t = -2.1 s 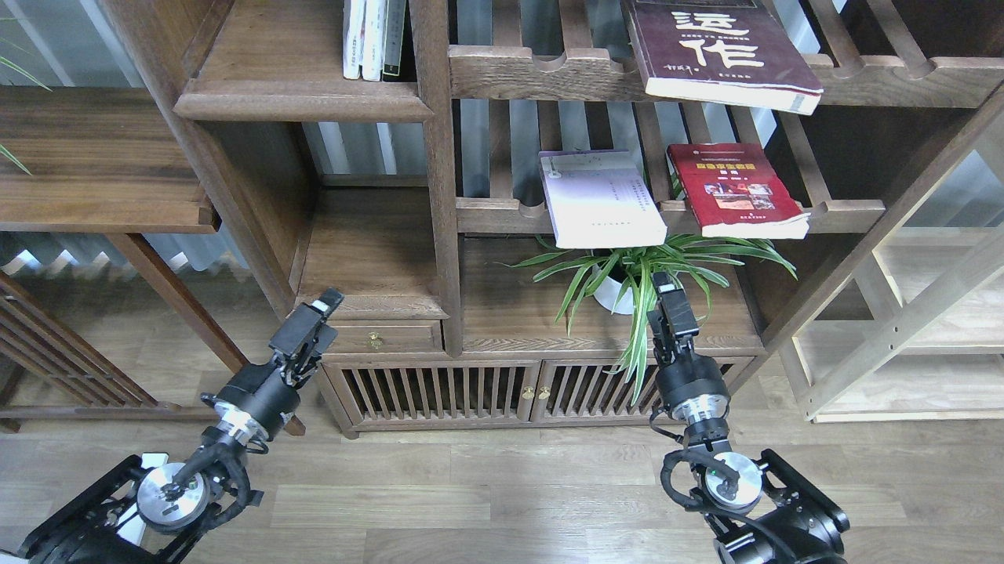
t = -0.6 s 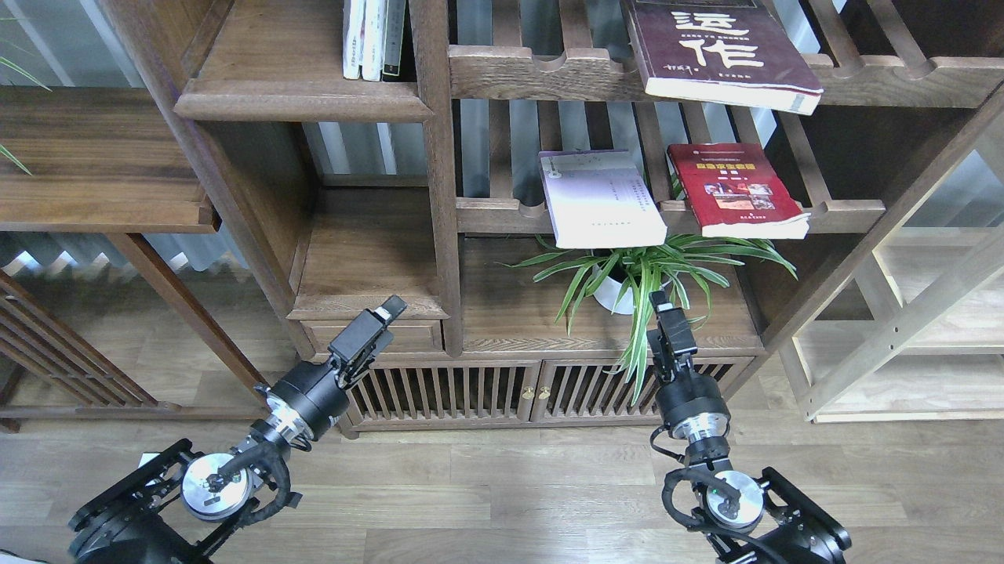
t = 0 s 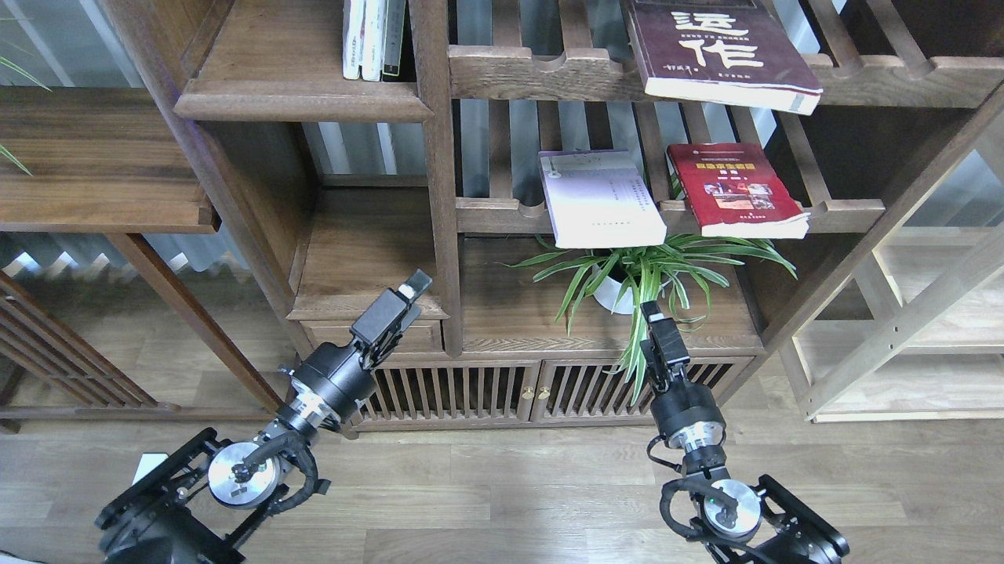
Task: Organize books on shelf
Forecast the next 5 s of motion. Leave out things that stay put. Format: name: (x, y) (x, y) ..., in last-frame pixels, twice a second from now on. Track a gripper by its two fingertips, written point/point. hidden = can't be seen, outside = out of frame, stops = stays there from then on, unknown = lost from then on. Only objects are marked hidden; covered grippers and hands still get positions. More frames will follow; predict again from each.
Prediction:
robot's left gripper: (403, 269)/(457, 317) (387, 265)/(455, 307) (385, 268)/(447, 306) (392, 264)/(451, 304) (376, 296)/(434, 335) (314, 342)/(373, 376) (282, 375)/(342, 406) (266, 382)/(326, 413) (251, 391)/(312, 421) (246, 395)/(307, 425) (238, 401)/(299, 431)
robot's right gripper: (679, 318)/(619, 333) (688, 291)/(626, 303) (696, 295)/(633, 306) (713, 307)/(650, 316) (728, 272)/(664, 279) (737, 250)/(673, 256) (751, 240)/(686, 243) (751, 238)/(687, 242) (757, 235)/(694, 238) (762, 227)/(699, 230) (764, 228)/(701, 229)

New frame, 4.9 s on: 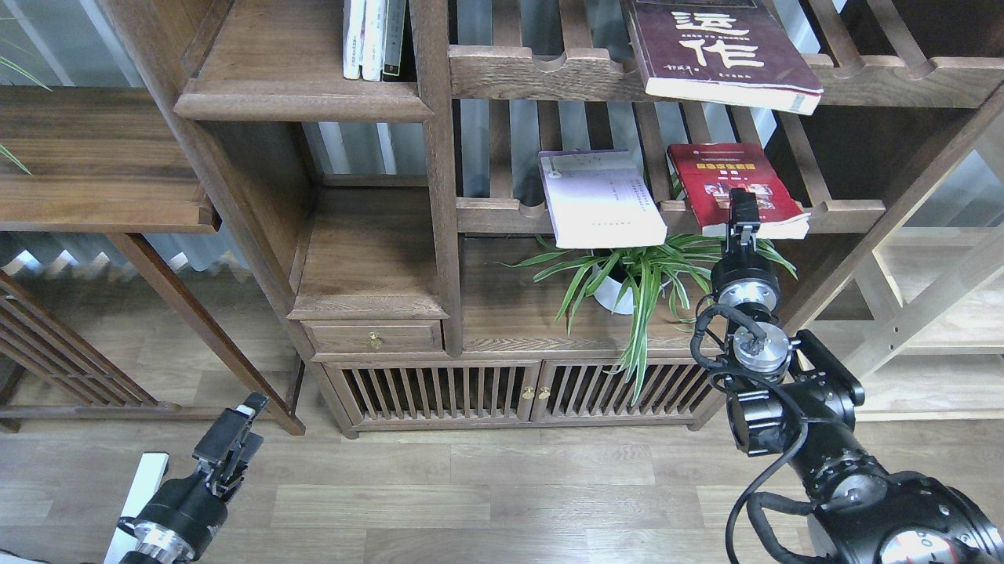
red book: (737, 190) (737, 190) (737, 190) (740, 189) (744, 188) (752, 192) (788, 217) (808, 262) (805, 347) (702, 341) (623, 341)
robot's left gripper: (239, 401)/(300, 432) (236, 402)/(297, 432) (234, 405)/(295, 435) (232, 406)/(294, 435) (228, 411)/(290, 440) (226, 413)/(287, 442) (225, 415)/(287, 444) (237, 420)/(297, 450) (244, 422)/(303, 453) (228, 423)/(286, 457) (237, 419)/(295, 451)
robot's right gripper: (764, 226)/(701, 228) (760, 225)/(704, 227) (765, 226)/(716, 227) (758, 225)/(726, 225) (745, 224)/(736, 224) (752, 227)/(749, 227) (790, 271)/(787, 271) (805, 328)/(802, 328) (822, 371)/(819, 371) (735, 362)/(732, 362) (644, 362)/(641, 363)

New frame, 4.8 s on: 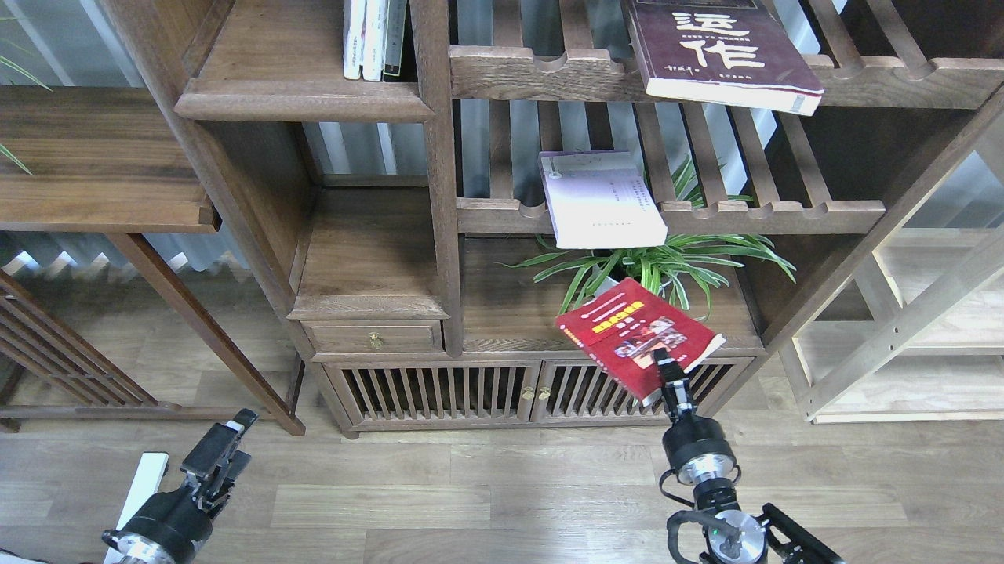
red book: (638, 340) (586, 343) (533, 346) (488, 355) (466, 363) (450, 375) (447, 381) stops
robot's left gripper: (228, 419)/(288, 450) (268, 412)/(322, 447) (312, 417)/(360, 458) (358, 402)/(407, 440) (403, 404)/(451, 442) (407, 398)/(453, 435) (427, 395)/(459, 421) (436, 390)/(456, 407) (439, 393)/(451, 403) (445, 398)/(447, 400) (440, 396)/(443, 398)
robot's right gripper: (668, 360)/(665, 361) (602, 356)/(599, 358) (557, 358)/(554, 360) (527, 370)/(524, 372) (505, 372)/(502, 374) (492, 390)/(490, 393) (491, 392)/(489, 395) (491, 393)/(488, 396) (491, 394)/(488, 397) (492, 396)/(489, 399) (502, 389)/(484, 403)

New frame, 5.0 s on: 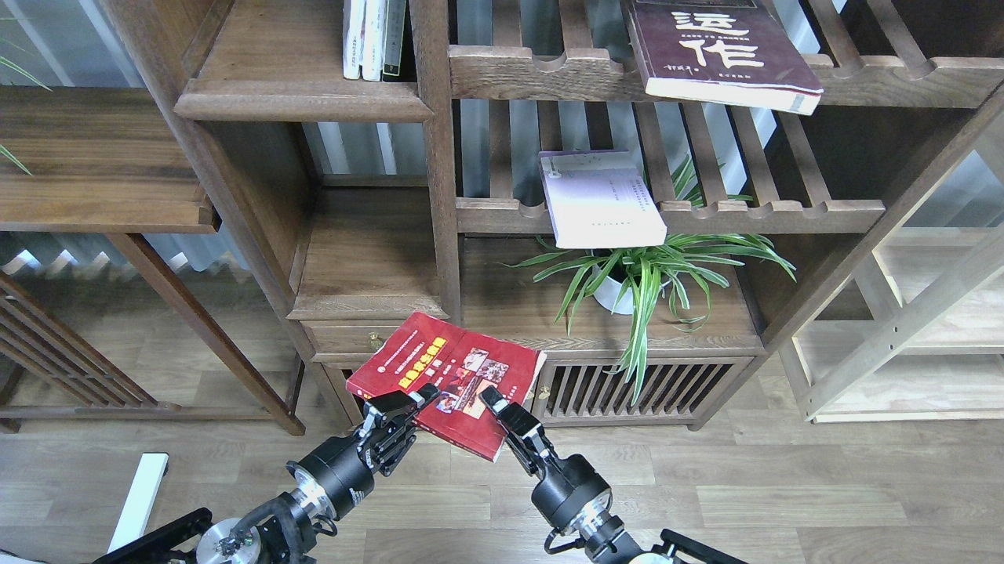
red book: (445, 385) (423, 381) (400, 380) (368, 361) (327, 334) (277, 306) (203, 246) (147, 165) (127, 116) (120, 85) (138, 40)
robot's left gripper: (440, 395)/(443, 397) (426, 388)/(428, 390) (395, 393)/(398, 395) (372, 382)/(375, 384) (334, 356)/(336, 359) (294, 329)/(296, 334) (203, 274)/(205, 279) (145, 194)/(146, 198) (128, 150)/(131, 154) (120, 111)/(123, 115) (112, 39)/(116, 46)
robot's right gripper: (503, 388)/(483, 404) (522, 375)/(470, 418) (630, 359)/(574, 383) (651, 368)/(595, 390) (664, 357)/(608, 377) (691, 346)/(632, 361) (682, 336)/(624, 352) (680, 322)/(622, 338) stops

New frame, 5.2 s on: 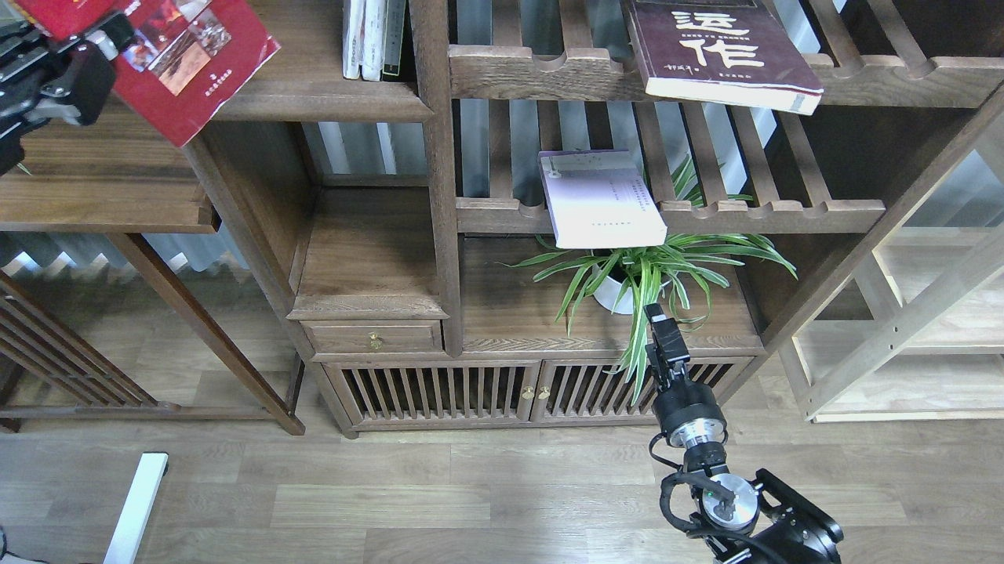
red book: (147, 22) (182, 11) (198, 16) (215, 5) (263, 0) (280, 1) (284, 4) (288, 11) (289, 13) (300, 11) (306, 9)
robot's left gripper: (127, 15)/(131, 22) outside outside/(170, 2) outside outside outside outside outside outside outside outside
robot's right gripper: (683, 323)/(624, 338) (684, 329)/(625, 343) (688, 336)/(629, 349) (687, 335)/(627, 347) (687, 334)/(627, 346) (691, 343)/(631, 353) (693, 350)/(633, 358) (694, 353)/(633, 361) (695, 359)/(635, 366) (695, 364)/(635, 371) (701, 373)/(641, 379)

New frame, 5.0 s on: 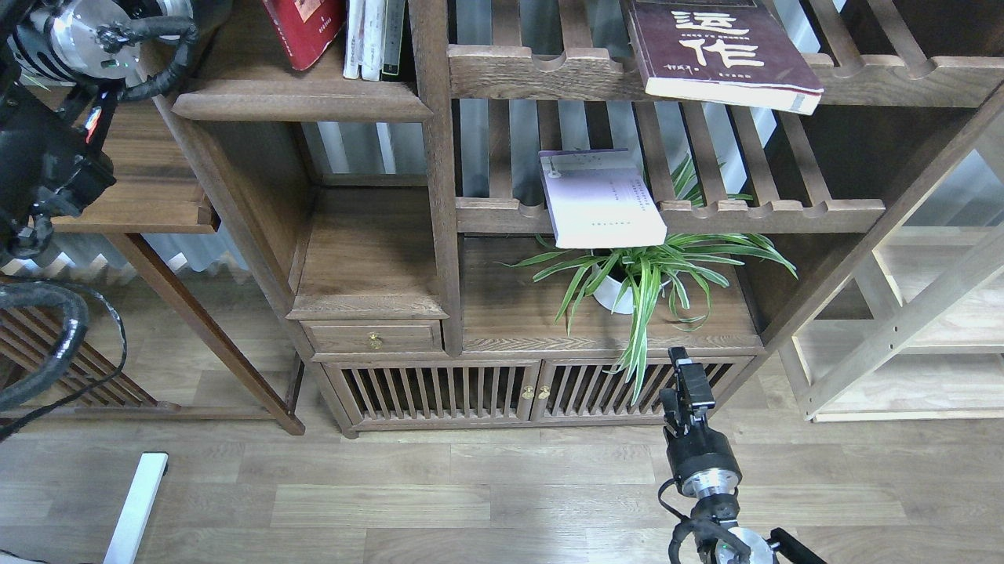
red book: (306, 9) (309, 9) (308, 14) (310, 16) (317, 16) (325, 17) (327, 18) (325, 18) (324, 19) (329, 19) (334, 20)
robot's left gripper: outside outside outside outside/(291, 9) outside outside outside outside outside outside outside

